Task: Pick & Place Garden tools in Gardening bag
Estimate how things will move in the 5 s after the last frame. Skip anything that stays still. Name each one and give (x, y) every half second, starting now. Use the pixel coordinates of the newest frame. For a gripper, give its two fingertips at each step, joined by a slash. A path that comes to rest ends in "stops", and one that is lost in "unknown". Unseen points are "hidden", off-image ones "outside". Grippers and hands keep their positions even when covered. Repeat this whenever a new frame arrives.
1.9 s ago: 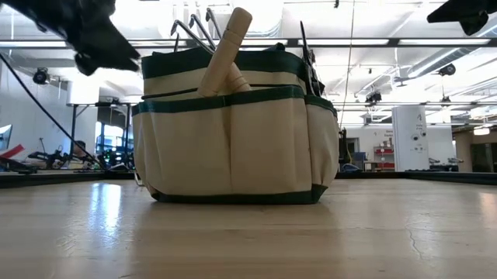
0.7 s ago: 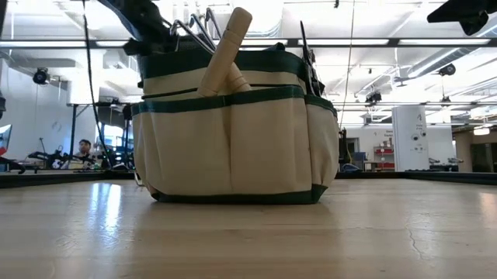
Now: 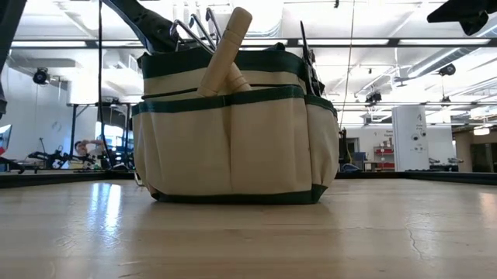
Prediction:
wooden-handled hand rake: (175, 177) (175, 177) (172, 176) (169, 175) (169, 175) hidden hidden (238, 31) (254, 13) (264, 7) (268, 16)
robot's left gripper: (179, 171)/(170, 173) (176, 185)/(167, 188) (169, 190)/(166, 191) (169, 190)/(166, 190) (169, 186)/(166, 187) (177, 153)/(175, 153) (205, 94)/(206, 93) (241, 28)/(243, 25) outside outside (280, 0)/outside

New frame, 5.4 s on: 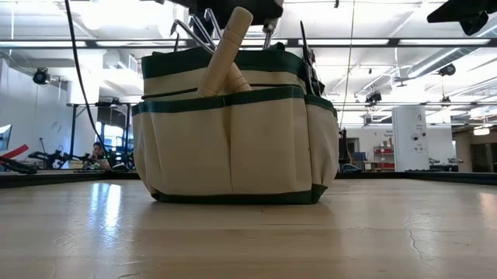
wooden-handled hand rake: (270, 22) (262, 42) (257, 51) (260, 59) (268, 62) hidden hidden hidden hidden hidden hidden
three-pronged hand cultivator: (221, 62) (221, 62) (218, 64) (214, 74) (215, 73) (217, 70) stops
robot's left gripper: (274, 16)/(277, 12) (263, 41)/(266, 38) (258, 52)/(261, 49) (259, 65)/(262, 64) (260, 64)/(264, 61) (267, 51)/(272, 45) (267, 45)/(272, 41) outside outside (140, 5)/(139, 5) (133, 46)/(133, 46)

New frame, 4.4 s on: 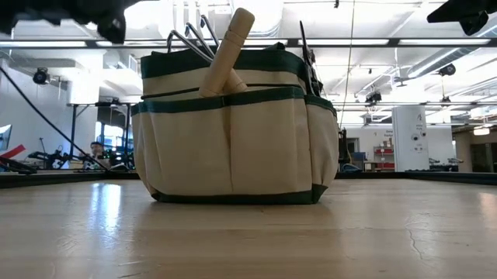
robot's left gripper: outside (132, 38)/(132, 38) (132, 75)/(132, 75) (127, 98)/(127, 97) stops
robot's right gripper: (426, 21)/(426, 21) (426, 21)/(426, 21) (426, 21)/(426, 21) outside outside/(380, 0) (391, 69)/(391, 69) (407, 54)/(407, 54) (405, 65)/(404, 65) (404, 69)/(404, 69) stops

